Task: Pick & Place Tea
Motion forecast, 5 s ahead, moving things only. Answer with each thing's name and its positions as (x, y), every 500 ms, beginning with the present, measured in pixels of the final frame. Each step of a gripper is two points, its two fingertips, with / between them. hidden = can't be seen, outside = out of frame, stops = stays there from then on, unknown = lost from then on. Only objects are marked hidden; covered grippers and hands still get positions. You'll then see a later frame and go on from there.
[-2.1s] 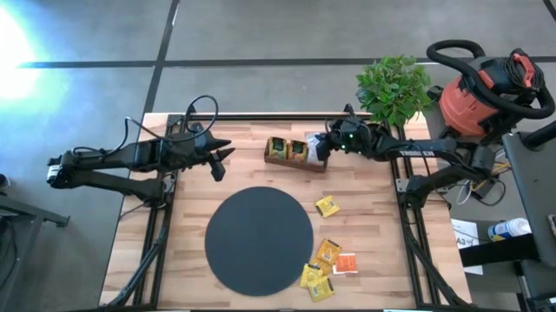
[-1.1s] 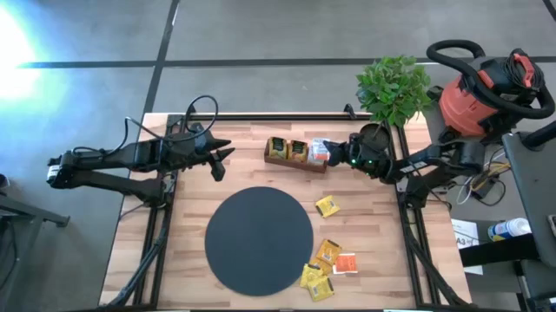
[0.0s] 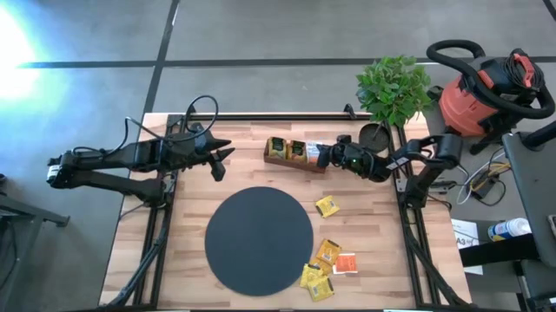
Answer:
robot's left gripper: (231, 142)/(235, 148) (231, 142)/(235, 148) (231, 142)/(235, 148) (236, 145)/(239, 150) (247, 160)/(250, 165) (250, 169)/(253, 175) stops
robot's right gripper: (317, 146)/(317, 146) (314, 146)/(317, 145) (315, 150)/(319, 148) (325, 181)/(328, 177) (332, 214)/(335, 210) (344, 250)/(346, 248) (357, 289)/(359, 286) (357, 292)/(362, 280) (352, 287)/(354, 271) (349, 277)/(350, 266) (347, 268)/(347, 267)

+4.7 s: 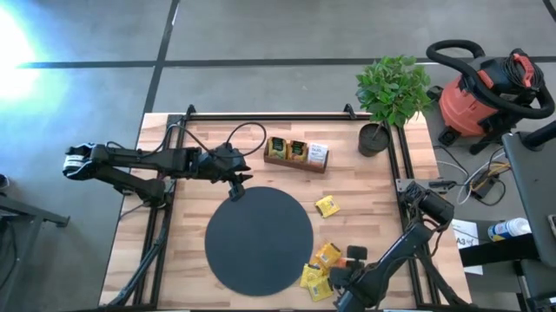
white and orange tea bag: (346, 263) (343, 255) (340, 228) (322, 203) (312, 206) (303, 208) (303, 207) (301, 203) (300, 198) (297, 193) (297, 192)
robot's left gripper: (250, 170)/(253, 176) (250, 170)/(253, 176) (256, 167)/(258, 174) (270, 178)/(268, 185) (287, 178)/(284, 185) (292, 192)/(288, 199) (297, 191)/(293, 197) (298, 191)/(294, 197) (296, 195)/(295, 196) (295, 191)/(295, 191) (291, 189)/(291, 189)
robot's right gripper: (348, 275)/(349, 268) (347, 266)/(347, 266) (341, 239)/(341, 239) (323, 215)/(323, 215) (312, 216)/(312, 216) (308, 218)/(308, 218) (308, 217)/(308, 217) (306, 212)/(306, 212) (304, 206)/(304, 206) (303, 202)/(304, 201) (306, 191)/(309, 187)

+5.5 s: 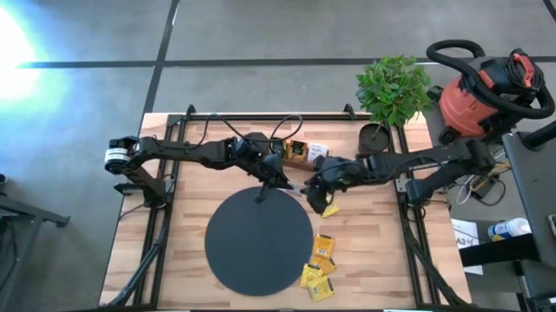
white and orange tea bag: (296, 190) (297, 187) (298, 184) (307, 171) (315, 158) (314, 159) (318, 159) (317, 157) stops
robot's left gripper: (293, 189)/(293, 189) (293, 188)/(293, 188) (295, 179)/(294, 182) (286, 173)/(286, 180) (283, 174)/(284, 181) (283, 172)/(284, 179) (283, 172)/(283, 179) (283, 171)/(284, 178) (283, 170)/(284, 177) (280, 172)/(281, 179) (279, 174)/(280, 181)
robot's right gripper: (301, 191)/(305, 184) (299, 189)/(301, 185) (303, 184)/(303, 184) (313, 161)/(313, 161) (315, 160)/(315, 160) (317, 158)/(317, 158) (321, 158)/(321, 158) (320, 163)/(320, 163) (318, 161)/(319, 160) (320, 152)/(322, 148) (323, 171)/(324, 168)

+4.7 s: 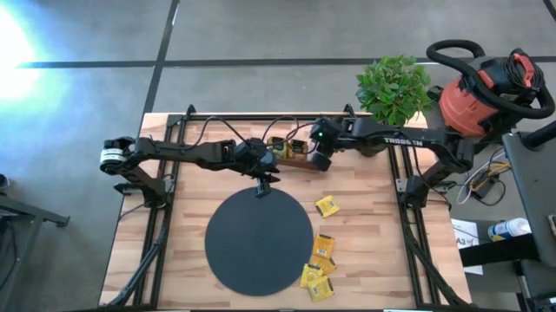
robot's left gripper: (279, 173)/(280, 180) (280, 181)/(280, 188) (293, 197)/(292, 205) (305, 202)/(304, 210) (311, 202)/(311, 209) (313, 197)/(312, 204) (313, 196)/(312, 204) (312, 198)/(311, 205) (314, 197)/(313, 205) (313, 205)/(311, 212) (315, 203)/(313, 210)
robot's right gripper: (319, 147)/(321, 143) (327, 191)/(328, 188) (336, 217)/(338, 215) (335, 209)/(337, 209) (339, 210)/(341, 209) (337, 210)/(339, 209) (338, 202)/(340, 201) (331, 206)/(333, 205) stops

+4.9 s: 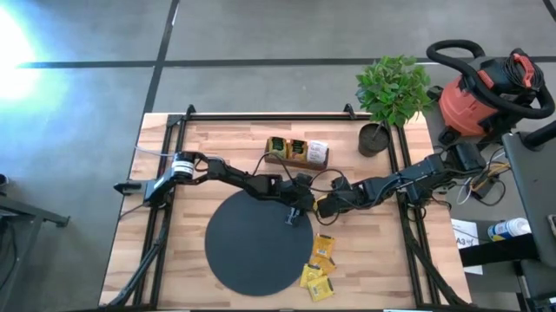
yellow tea bag: (323, 205) (322, 205) (321, 205) (321, 205) (320, 205) (315, 200) (306, 191) (298, 183) (286, 158) (275, 133) (275, 145)
robot's left gripper: (315, 202)/(313, 210) (313, 203)/(311, 210) (311, 203)/(309, 210) (311, 202)/(309, 209) (311, 201)/(309, 209) (314, 195)/(312, 202) (314, 196)/(313, 198) (310, 188)/(310, 188) (268, 144)/(268, 144) (266, 133)/(266, 133) (264, 146)/(264, 146)
robot's right gripper: (328, 205)/(330, 204) (328, 205)/(330, 205) (330, 202)/(332, 202) (330, 205)/(332, 205) (330, 207)/(332, 207) (327, 208)/(329, 207) (326, 208)/(327, 207) (322, 199)/(323, 198) (331, 174)/(333, 173) stops

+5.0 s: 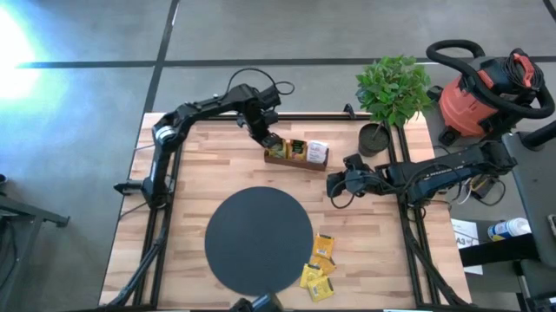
robot's left gripper: (264, 146)/(264, 146) (265, 150)/(265, 150) (265, 146)/(266, 147) (269, 140)/(270, 141) (267, 139)/(267, 139) (266, 139)/(266, 139) (264, 138)/(264, 138) (263, 141)/(263, 141) (259, 150)/(259, 150) (260, 149)/(260, 150) (257, 134)/(258, 138)

